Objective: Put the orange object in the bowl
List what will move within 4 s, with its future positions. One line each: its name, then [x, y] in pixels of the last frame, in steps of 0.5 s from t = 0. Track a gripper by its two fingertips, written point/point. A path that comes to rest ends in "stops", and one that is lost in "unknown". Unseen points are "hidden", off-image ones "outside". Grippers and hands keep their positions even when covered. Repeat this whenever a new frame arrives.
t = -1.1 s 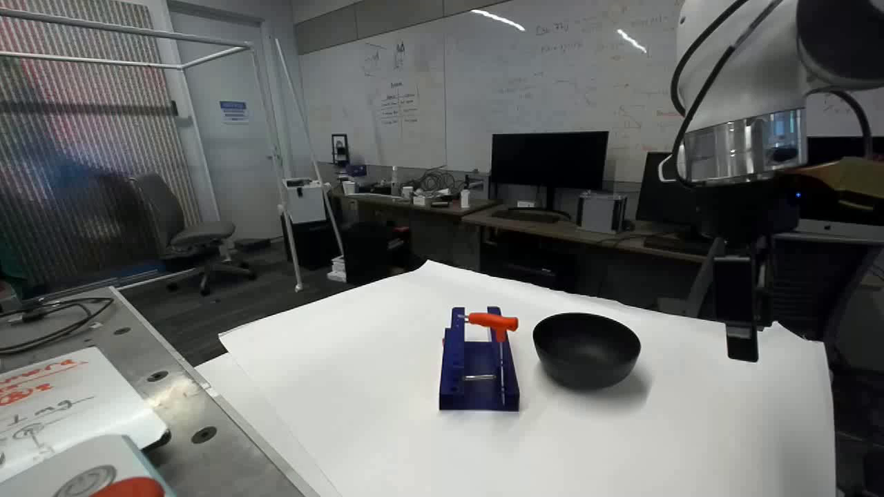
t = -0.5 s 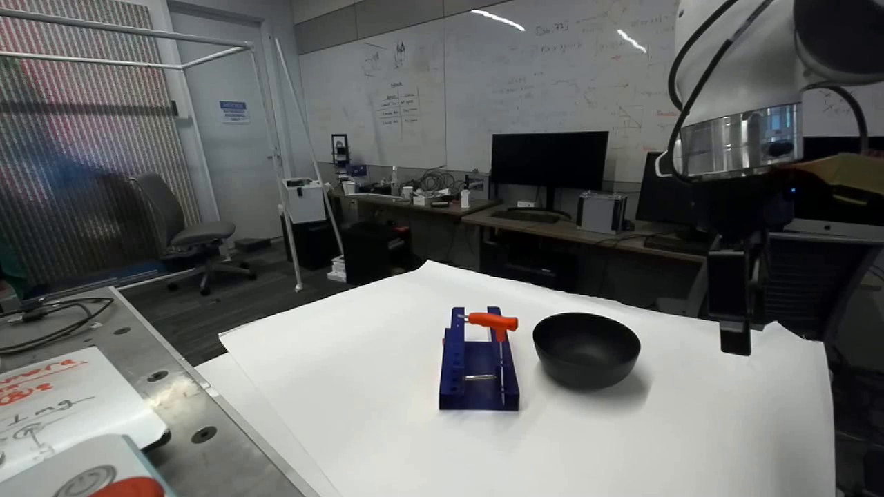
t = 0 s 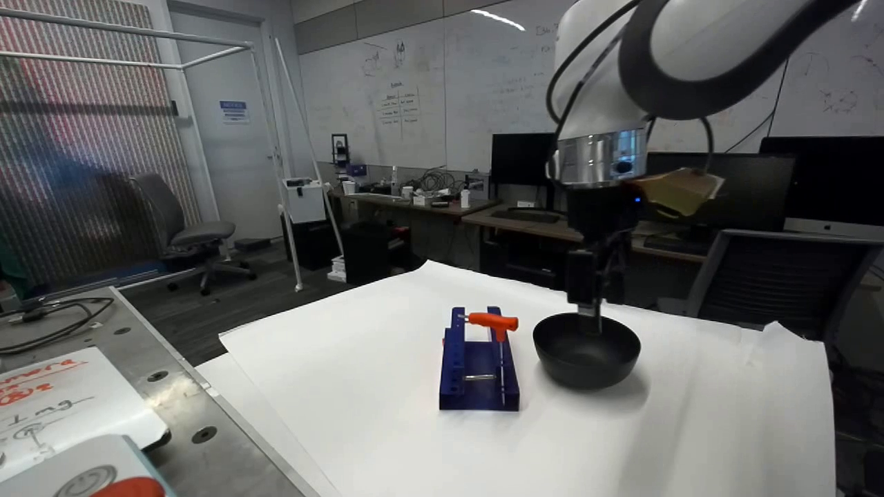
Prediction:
orange T-handle hex key: [497, 334] [497, 334] [497, 334] [498, 333] [503, 311] [539, 268] [566, 304] [566, 329] [547, 340]
gripper: [615, 304]/[593, 333] [534, 304]/[513, 329] [503, 322]/[484, 345] [506, 333]/[499, 342] [510, 310]/[506, 316] [544, 261]/[537, 267] [574, 301]/[566, 309] [580, 324]/[567, 337] [583, 322]/[548, 351]

